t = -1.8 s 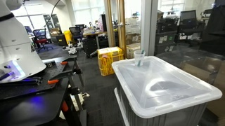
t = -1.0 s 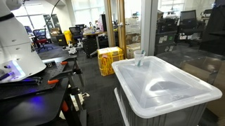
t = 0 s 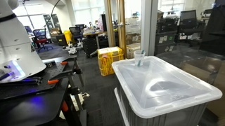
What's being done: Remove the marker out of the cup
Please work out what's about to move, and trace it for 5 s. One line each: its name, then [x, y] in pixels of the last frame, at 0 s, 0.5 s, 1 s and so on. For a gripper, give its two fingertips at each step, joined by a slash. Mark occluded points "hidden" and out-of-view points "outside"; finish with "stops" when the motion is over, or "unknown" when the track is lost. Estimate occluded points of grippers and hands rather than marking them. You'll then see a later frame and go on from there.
gripper: outside [127, 10]/[118, 11] [129, 21]/[119, 21] [134, 30]/[124, 30] [137, 37]/[127, 36] [138, 38]/[128, 38] [137, 41]/[128, 40] [137, 44]/[129, 44] [140, 44]/[132, 43] [142, 46]/[135, 45] [143, 48]/[137, 47]

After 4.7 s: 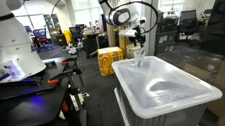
green-capped marker: [141, 58] [141, 58] [141, 58] [141, 58] [141, 58] [141, 58] [140, 58] [140, 58] [139, 56] [140, 55] [140, 52]
gripper: [142, 47]/[136, 46] [143, 48]/[138, 48] [143, 50]/[139, 49] [143, 52]/[138, 51] [142, 53]/[138, 52] [143, 54]/[140, 53] [143, 54]/[141, 54] [143, 54]/[141, 53] [142, 53]/[140, 53] [142, 51]/[140, 51] [142, 48]/[141, 48]

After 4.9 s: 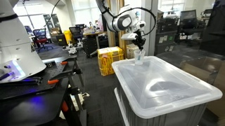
green-capped marker: [140, 53] [142, 48] [143, 44] [145, 40] [149, 37] [154, 37] [156, 41] [158, 45] [159, 46] [160, 53] [163, 68]
gripper: [142, 49]/[141, 49] [143, 44]/[141, 45] [142, 39]/[141, 40] [145, 34]/[143, 34] [151, 29]/[150, 30] [155, 31]/[154, 31] [160, 34]/[159, 34] [163, 40]/[162, 39] [161, 41]/[160, 40] [163, 45]/[162, 43] [161, 49]/[161, 47]

